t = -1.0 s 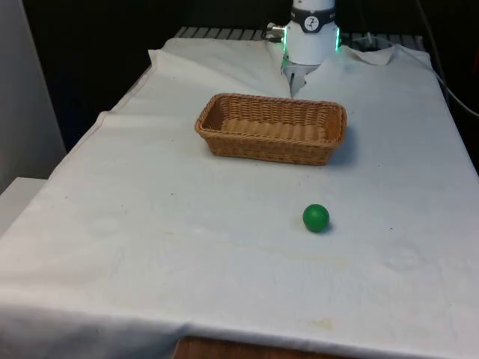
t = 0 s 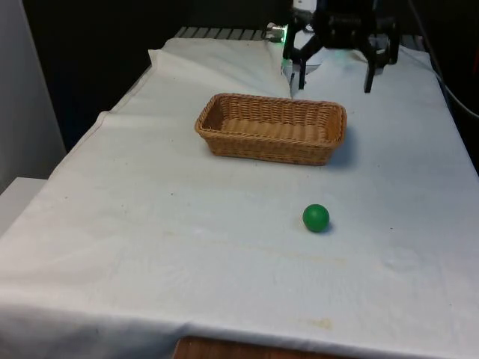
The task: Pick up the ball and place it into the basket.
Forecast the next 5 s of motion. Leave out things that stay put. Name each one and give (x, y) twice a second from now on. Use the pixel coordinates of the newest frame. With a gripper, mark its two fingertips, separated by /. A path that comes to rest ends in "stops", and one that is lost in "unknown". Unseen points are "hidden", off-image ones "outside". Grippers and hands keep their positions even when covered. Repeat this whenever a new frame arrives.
green ball: (316, 218) (316, 218) (316, 218) (316, 218) (316, 218) (316, 218) (316, 218) (321, 217) (326, 210) (331, 177) (333, 142)
black two-finger gripper: (301, 88)/(367, 92) (298, 126)/(363, 128) (296, 163)/(358, 163) (297, 182)/(357, 181) (298, 202)/(357, 199) (299, 218)/(357, 215) (298, 221)/(355, 219) (305, 227)/(346, 225) (310, 223)/(342, 221) (315, 190)/(347, 188) (317, 155)/(350, 152)

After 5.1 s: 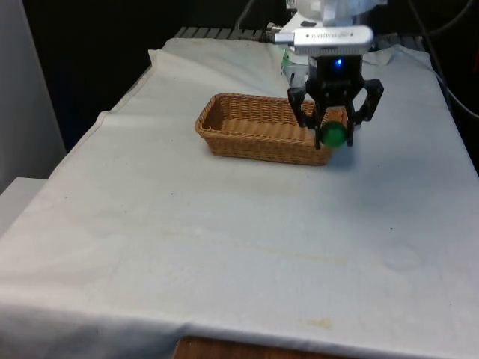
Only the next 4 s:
green ball: (334, 135) (330, 110) (326, 98) (321, 104) (317, 109) (313, 118) (308, 127) (307, 126) (308, 120)
black two-finger gripper: (317, 148)/(350, 145) (314, 123)/(347, 120) (311, 111)/(341, 108) (308, 117)/(335, 114) (304, 120)/(331, 118) (298, 127)/(326, 125) (293, 133)/(322, 131) (288, 128)/(324, 126) (284, 115)/(329, 114)

